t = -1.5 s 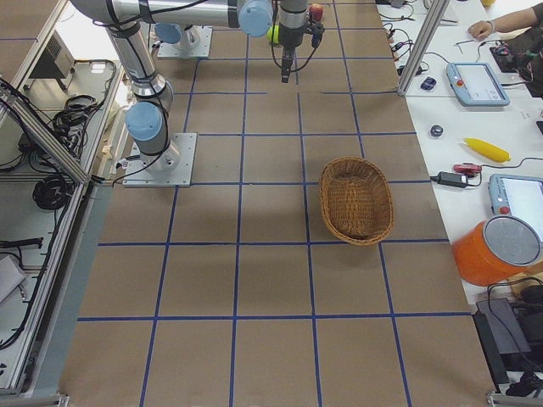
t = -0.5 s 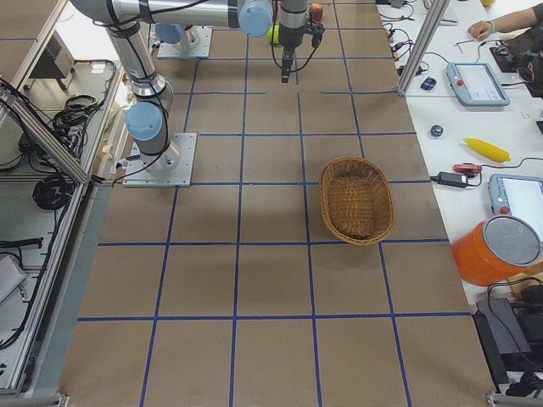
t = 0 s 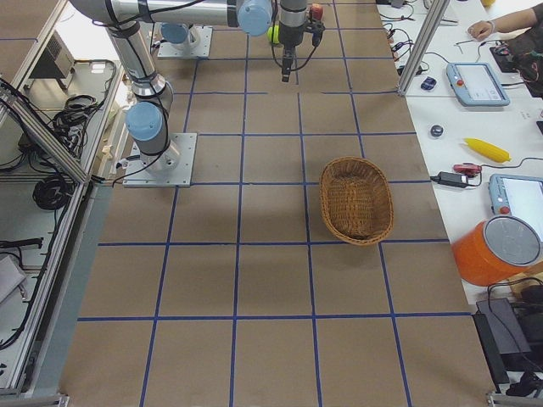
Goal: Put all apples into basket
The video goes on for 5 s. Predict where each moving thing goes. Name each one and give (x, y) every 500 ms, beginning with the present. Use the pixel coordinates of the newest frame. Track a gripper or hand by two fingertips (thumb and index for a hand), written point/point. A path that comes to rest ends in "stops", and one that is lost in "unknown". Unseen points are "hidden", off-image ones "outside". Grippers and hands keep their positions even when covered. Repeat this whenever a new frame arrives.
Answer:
green apple: (275, 35) (275, 35) (275, 35) (275, 35) (275, 35) hidden hidden hidden (297, 82) stops
robot's left gripper: outside (289, 13)/(283, 23) (283, 28)/(278, 36) (281, 30)/(276, 39) (276, 33)/(271, 41) (282, 32)/(282, 40) (293, 42)/(297, 50) (295, 63)/(301, 72) (291, 78)/(298, 87) (293, 78)/(301, 88) (296, 60)/(304, 70)
robot's right gripper: (288, 65)/(285, 81) (289, 65)/(286, 81) (289, 67)/(286, 83) (288, 67)/(285, 83) (288, 68)/(285, 84) (288, 68)/(285, 84) (293, 71)/(289, 87) (295, 76)/(290, 93) (294, 77)/(290, 93) (290, 80)/(286, 97) (289, 75)/(286, 92)

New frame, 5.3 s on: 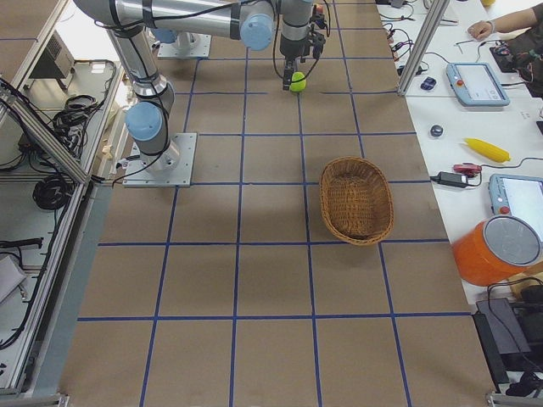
green apple: (297, 82) (297, 82) (297, 82) (297, 82) (297, 82) (308, 91) (325, 105) (343, 119) (351, 159) (355, 195) (358, 218)
dark purple apple: hidden hidden hidden hidden (270, 13) (275, 15) (282, 19) (290, 23) (293, 44) (295, 66) (296, 81)
robot's left gripper: (295, 36)/(300, 48) (291, 3)/(291, 15) outside outside/(274, 7) (276, 7)/(269, 14) (275, 9)/(268, 16) (284, 7)/(279, 16) (293, 17)/(293, 27) (298, 41)/(304, 50) (298, 63)/(306, 73) (293, 77)/(301, 87)
robot's right gripper: (291, 67)/(290, 85) (294, 61)/(296, 77) (298, 62)/(303, 77) (299, 68)/(303, 81) (297, 74)/(300, 87) (296, 76)/(299, 89) (312, 73)/(314, 86) (345, 108)/(345, 123) (355, 155)/(357, 173) (356, 194)/(361, 212) (357, 213)/(362, 233)

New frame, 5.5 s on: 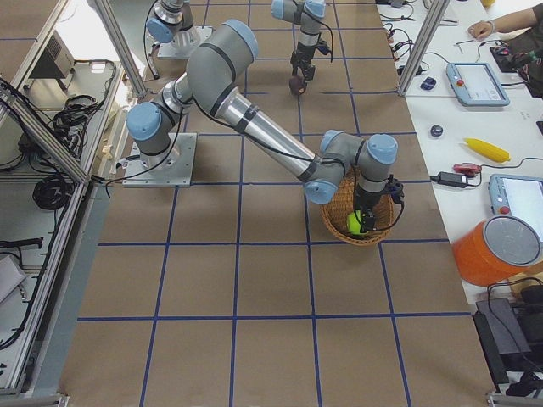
dark purple apple: (298, 86) hidden hidden hidden (298, 86) (298, 86) (298, 86) (299, 85) (305, 82) (310, 80) (325, 118)
robot's left gripper: (296, 72)/(306, 82) (304, 56)/(313, 66) (312, 20)/(318, 30) outside/(318, 7) outside/(314, 1) outside/(312, 5) (315, 4)/(313, 11) (317, 7)/(315, 13) (318, 8)/(317, 13) (314, 13)/(316, 18) (305, 30)/(310, 36)
robot's right gripper: (358, 207)/(363, 228) (357, 164)/(364, 182) (342, 106)/(347, 123) (317, 74)/(320, 89) (303, 66)/(305, 81) (301, 70)/(304, 84) (301, 77)/(304, 90) (300, 79)/(303, 93) (300, 80)/(302, 94) (312, 73)/(314, 87) (346, 100)/(348, 116)

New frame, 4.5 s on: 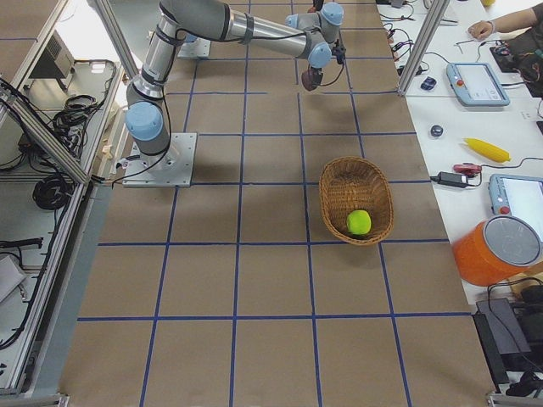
dark purple apple: (311, 80) (325, 119) (340, 158) (352, 188) (352, 196) (353, 200) stops
person's hand: (472, 35)/(469, 31) (472, 35)/(469, 31) (472, 35)/(469, 31) (471, 35)/(469, 32) (470, 35)/(467, 33) (474, 28)/(470, 28) (490, 10)/(484, 13) (510, 4)/(505, 3) outside outside outside
robot's left gripper: (314, 13)/(316, 18) (305, 30)/(310, 36) (299, 58)/(306, 66) (292, 78)/(300, 86) (297, 67)/(307, 76) (297, 35)/(303, 45) (289, 2)/(293, 13) outside outside outside outside
robot's right gripper: (313, 73)/(314, 87) (346, 101)/(349, 117) (351, 154)/(355, 172) (353, 182)/(357, 200) (349, 190)/(354, 209) (350, 181)/(354, 202) (343, 120)/(346, 139) (318, 72)/(318, 87) (300, 65)/(298, 78) (296, 71)/(295, 83) (297, 78)/(295, 90)

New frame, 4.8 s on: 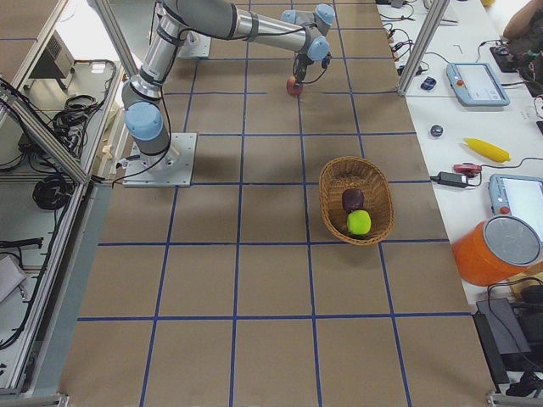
red apple: (294, 85) (304, 84) (314, 82) (327, 93) (345, 135) (353, 166) (355, 192) (355, 201) (351, 205) (346, 209) (341, 213)
robot's right gripper: (296, 75)/(295, 87) (296, 81)/(295, 91) (307, 77)/(305, 87) (331, 81)/(328, 93) (347, 124)/(349, 139) (356, 167)/(360, 184) (356, 191)/(361, 209) (355, 195)/(360, 213) (353, 191)/(359, 214) (351, 178)/(356, 201) (337, 115)/(341, 136)

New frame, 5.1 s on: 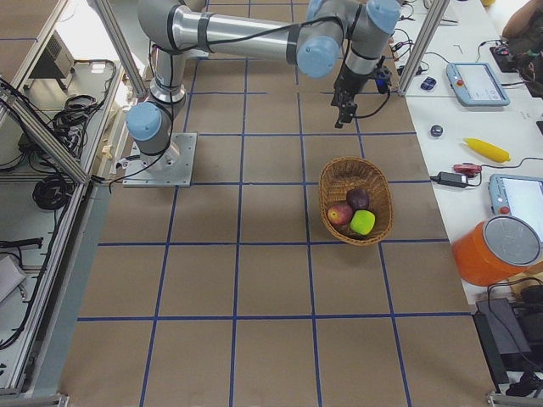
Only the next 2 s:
robot's right gripper: (334, 108)/(338, 128) (302, 68)/(303, 85) (277, 57)/(276, 73) (273, 58)/(272, 74) (283, 55)/(281, 72)

